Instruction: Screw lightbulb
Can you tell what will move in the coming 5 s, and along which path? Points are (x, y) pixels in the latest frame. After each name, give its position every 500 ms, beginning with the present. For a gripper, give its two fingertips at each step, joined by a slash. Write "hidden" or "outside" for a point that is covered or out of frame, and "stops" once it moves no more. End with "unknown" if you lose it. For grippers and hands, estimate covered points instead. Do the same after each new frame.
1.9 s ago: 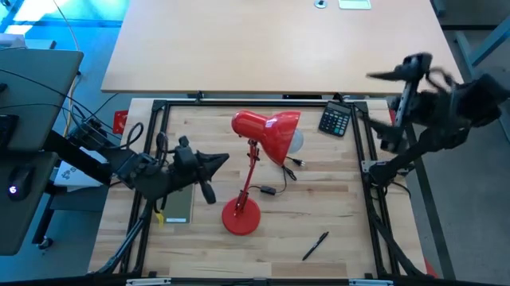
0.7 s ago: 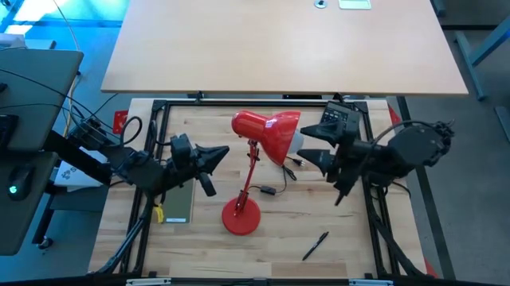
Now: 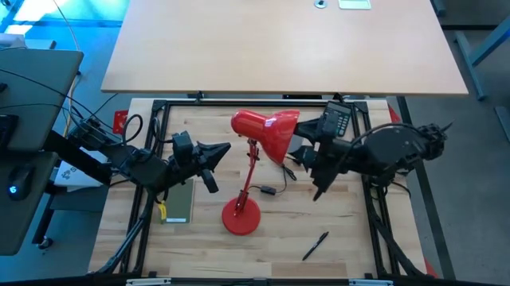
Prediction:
robot's left gripper: (230, 144)/(230, 144) (230, 144)/(230, 144) (230, 144)/(230, 144) (230, 143)/(230, 143) (229, 141)/(229, 141) (229, 141)/(229, 141) (229, 140)/(229, 140) (229, 139)/(229, 139) (228, 128)/(228, 128) (225, 117)/(225, 117) (225, 118)/(225, 118)
robot's right gripper: (282, 145)/(283, 127) (281, 144)/(283, 125) (281, 145)/(282, 129) (281, 154)/(286, 131) (282, 149)/(283, 136) (282, 136)/(278, 142) (282, 127)/(277, 143) (282, 125)/(277, 139) (283, 128)/(277, 142) (283, 128)/(277, 143) (281, 134)/(277, 140)

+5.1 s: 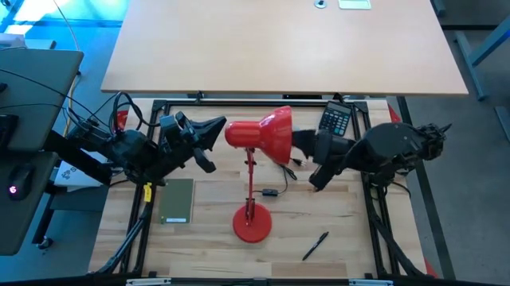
red desk lamp: (257, 168) (257, 168) (256, 182) stops
white lightbulb: (283, 135) (283, 135) (284, 153) (279, 152) (277, 151) (279, 150) stops
robot's right gripper: (280, 136)/(277, 136) (280, 139)/(278, 134) (279, 152)/(278, 156) (276, 150)/(275, 154) (277, 145)/(277, 143) (278, 147)/(276, 146) (278, 147)/(276, 146) (277, 152)/(277, 140) (279, 159)/(281, 134) (300, 166)/(297, 136) (336, 163)/(330, 123)

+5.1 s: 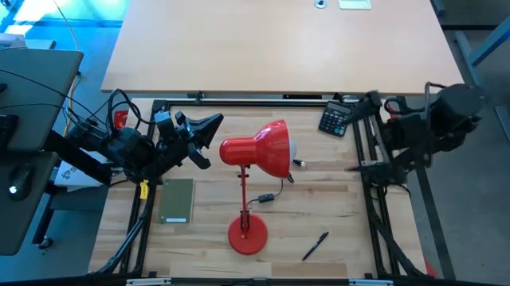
robot's left gripper: (222, 115)/(222, 115) (223, 116)/(223, 116) (224, 117)/(224, 117) (226, 120)/(226, 120) (228, 124)/(228, 124) (228, 125)/(228, 125) (228, 125)/(228, 125) (228, 125)/(228, 125) (228, 125)/(228, 125) (229, 126)/(229, 126) (233, 137)/(233, 137)
robot's right gripper: (345, 170)/(333, 130) (387, 145)/(343, 126) (360, 129)/(330, 122) (325, 145)/(322, 135) (311, 136)/(320, 100) (311, 150)/(311, 129) (296, 156)/(299, 139) (290, 161)/(291, 143) (297, 162)/(299, 132) (306, 160)/(302, 151) (291, 142)/(292, 150)

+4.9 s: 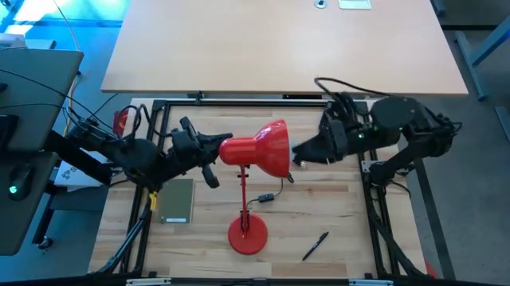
robot's left gripper: (233, 135)/(233, 135) (233, 138)/(233, 138) (233, 137)/(233, 137) (233, 137)/(233, 137) (232, 136)/(232, 136) (232, 136)/(232, 136) (232, 136)/(232, 136) (232, 137)/(232, 137) (227, 132)/(227, 132) (225, 128)/(225, 128) (225, 128)/(225, 128)
robot's right gripper: (291, 149)/(293, 156) (288, 139)/(289, 148) (289, 141)/(289, 149) (289, 142)/(288, 151) (285, 146)/(284, 154) (285, 147)/(284, 154) (285, 149)/(284, 154) (292, 155)/(288, 155) (314, 176)/(302, 149) (303, 163)/(301, 136) (283, 156)/(283, 140)

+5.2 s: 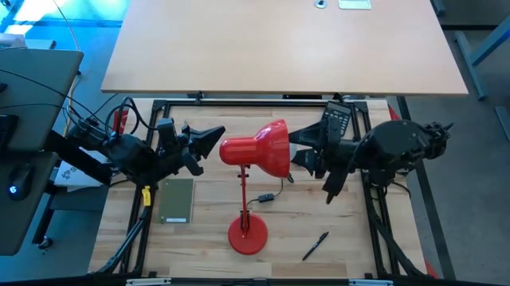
white lightbulb: (281, 149) (281, 149) (281, 149) (281, 149) (281, 151) (281, 157) (282, 164) (281, 161) (282, 155) (282, 160) (284, 164)
robot's right gripper: (283, 156)/(283, 139) (279, 159)/(278, 143) (277, 156)/(277, 141) (277, 157)/(278, 141) (278, 155)/(278, 142) (277, 166)/(279, 143) (279, 169)/(280, 150) (278, 155)/(277, 154) (281, 143)/(281, 148) (280, 151)/(280, 153) (280, 161)/(280, 158)

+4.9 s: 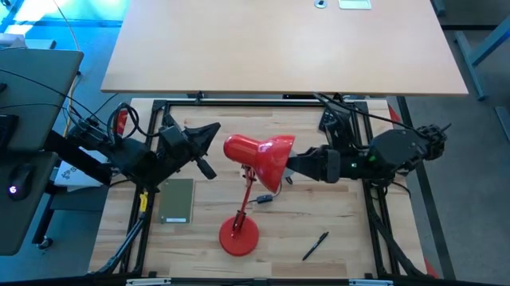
red desk lamp: (253, 188) (258, 187) (257, 188) (257, 188) (257, 188) (260, 189) (260, 189) (260, 191) (260, 194) (262, 201) (259, 195)
white lightbulb: (282, 164) (290, 163) (290, 163) (288, 161) (287, 159) (288, 157) (288, 157) (289, 160) (289, 164) (290, 171) (287, 165)
robot's left gripper: (220, 124)/(220, 124) (219, 122)/(219, 122) (214, 115)/(214, 115) (210, 111)/(210, 111) (203, 106)/(203, 106) (202, 107)/(202, 107) (202, 107)/(202, 107) (185, 105)/(185, 105) (182, 102)/(182, 102) (181, 99)/(181, 99) (180, 98)/(180, 98)
robot's right gripper: (280, 160)/(279, 158) (287, 160)/(287, 154) (287, 166)/(286, 151) (284, 172)/(284, 146) (284, 169)/(283, 149) (283, 159)/(284, 158) (283, 151)/(284, 165) (284, 158)/(285, 168) (284, 165)/(286, 169) (285, 173)/(288, 177) (282, 170)/(286, 169)

